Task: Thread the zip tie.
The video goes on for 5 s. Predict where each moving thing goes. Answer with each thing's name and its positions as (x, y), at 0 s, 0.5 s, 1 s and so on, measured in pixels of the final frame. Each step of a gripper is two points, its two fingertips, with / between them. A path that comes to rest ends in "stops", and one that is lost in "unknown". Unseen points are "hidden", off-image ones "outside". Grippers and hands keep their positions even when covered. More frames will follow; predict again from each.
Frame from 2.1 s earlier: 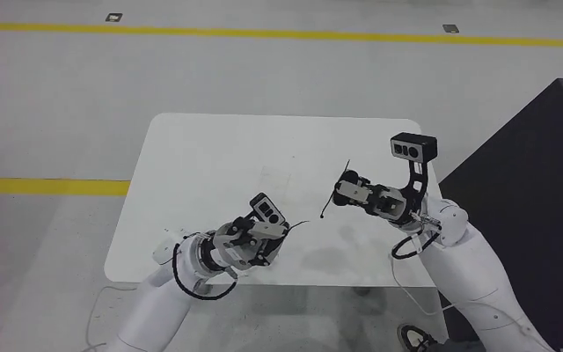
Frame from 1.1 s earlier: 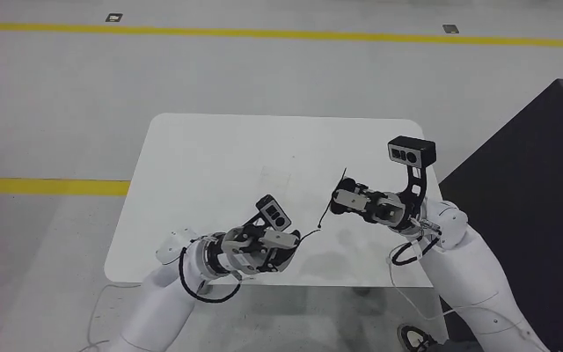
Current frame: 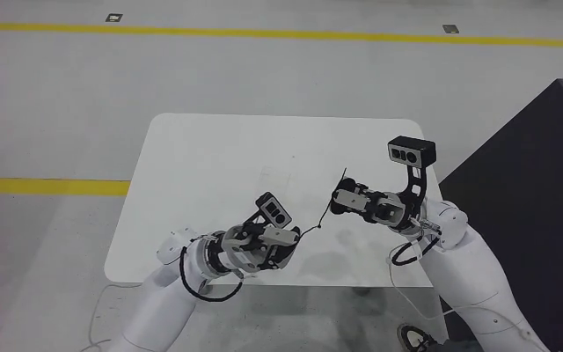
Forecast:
black zip tie: (297, 238) (300, 242) (299, 242) (299, 242) (299, 242) (299, 242) (299, 242) (300, 242) (311, 243) (316, 236) (304, 235)
robot's left gripper: (301, 240)/(301, 239) (305, 245)/(304, 244) (303, 243)/(302, 242) (303, 243)/(302, 242) (303, 243)/(302, 242) (303, 243)/(302, 242) (303, 243)/(302, 242) (303, 243)/(302, 242) (314, 247)/(313, 246) (321, 237)/(320, 236) (308, 235)/(308, 234)

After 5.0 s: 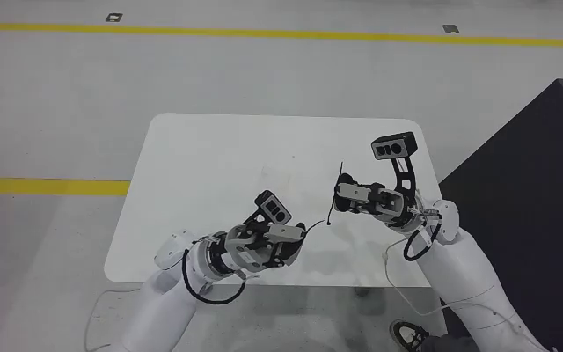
black zip tie: (304, 235) (307, 240) (308, 237) (304, 237) (311, 238) (310, 237) (308, 238) (313, 238) (318, 233) (314, 233) (311, 234)
robot's left gripper: (308, 235)/(307, 235) (310, 241)/(310, 240) (312, 237)/(312, 236) (308, 238)/(308, 237) (314, 240)/(314, 240) (316, 238)/(316, 237) (310, 239)/(310, 239) (318, 242)/(318, 242) (322, 234)/(322, 233) (320, 232)/(320, 231) (313, 230)/(313, 229)

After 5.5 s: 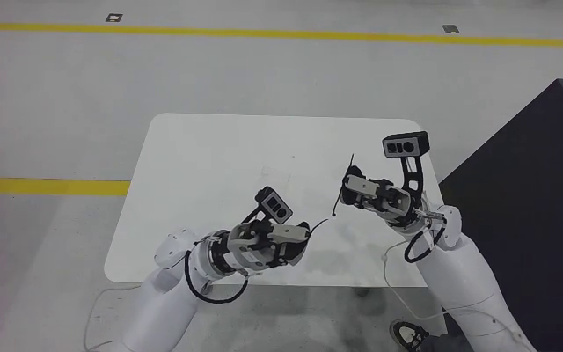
black zip tie: (308, 234) (304, 229) (293, 213) (289, 198) (269, 176) (264, 178) (280, 190) (287, 190) (284, 189) (291, 192) (292, 190)
black zip tie: (342, 185) (334, 190) (331, 195) (332, 198) (336, 202) (345, 194) (344, 194) (333, 201) stops
robot's left gripper: (312, 235)/(312, 235) (311, 234)/(310, 233) (297, 217)/(297, 216) (295, 188)/(294, 187) (256, 165)/(255, 164) (267, 179)/(267, 179) (286, 191)/(285, 190) (290, 189)/(290, 189) (288, 191)/(287, 191) (296, 192)/(295, 192) (294, 190)/(293, 190)
robot's right gripper: (343, 180)/(343, 180) (336, 184)/(336, 184) (333, 192)/(333, 191) (325, 206)/(324, 205) (338, 196)/(338, 195) (348, 190)/(348, 189) (345, 187)/(345, 187) (324, 202)/(324, 201) (332, 201)/(332, 200) stops

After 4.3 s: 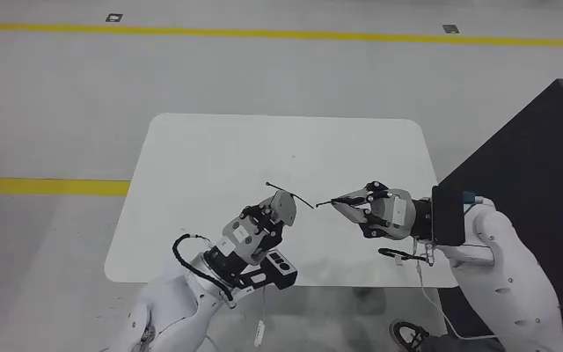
black zip tie: (290, 194) (292, 190) (293, 191) (293, 192) (291, 190) (290, 189) (280, 186) (269, 185) (273, 189) (288, 187) (289, 184)
robot's left gripper: (293, 194)/(293, 193) (295, 190)/(294, 189) (295, 190)/(294, 190) (295, 191)/(294, 190) (293, 190)/(293, 189) (296, 194)/(295, 193) (273, 180)/(273, 180) (267, 189)/(266, 188) (279, 189)/(279, 189) (290, 188)/(290, 187) (293, 184)/(293, 184)

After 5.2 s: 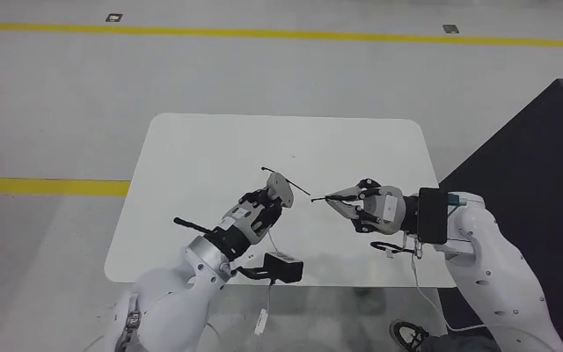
black zip tie: (287, 180) (285, 182) (289, 181) (289, 181) (290, 183) (292, 185) (291, 183) (288, 180) (291, 182) (292, 183) (299, 189)
robot's left gripper: (289, 180)/(288, 180) (287, 182)/(287, 181) (292, 182)/(291, 182) (291, 180)/(290, 180) (292, 182)/(291, 182) (295, 185)/(294, 185) (289, 180)/(289, 180) (290, 180)/(289, 180) (293, 181)/(292, 181) (293, 182)/(293, 182) (301, 188)/(300, 188)

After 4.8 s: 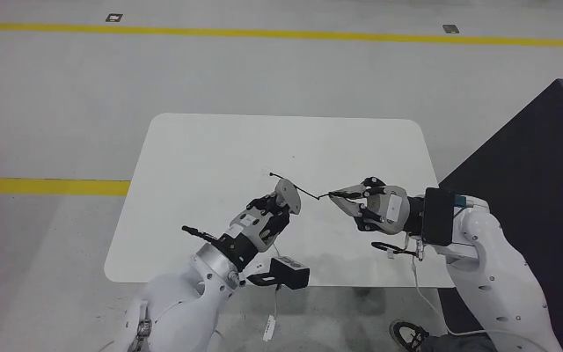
black zip tie: (295, 186) (304, 194) (304, 195) (304, 190) (309, 165) (321, 143) (321, 139) (320, 136) stops
black zip tie: (338, 194) (339, 193) (338, 194) (340, 190) (355, 167) (369, 143) (367, 140) (366, 136) stops
robot's left gripper: (296, 185)/(296, 185) (306, 193)/(305, 193) (318, 195)/(293, 188) (320, 203)/(274, 187) (291, 201)/(253, 193) (292, 214)/(260, 212) (293, 214)/(264, 216) (293, 214)/(264, 216) (266, 164)/(255, 202) (265, 174)/(266, 227) (250, 176)/(265, 229)
robot's right gripper: (328, 195)/(328, 194) (329, 194)/(329, 193) (326, 196)/(326, 195) (326, 196)/(326, 195) (349, 169)/(349, 168) (367, 144)/(367, 143) (364, 131)/(364, 130) stops

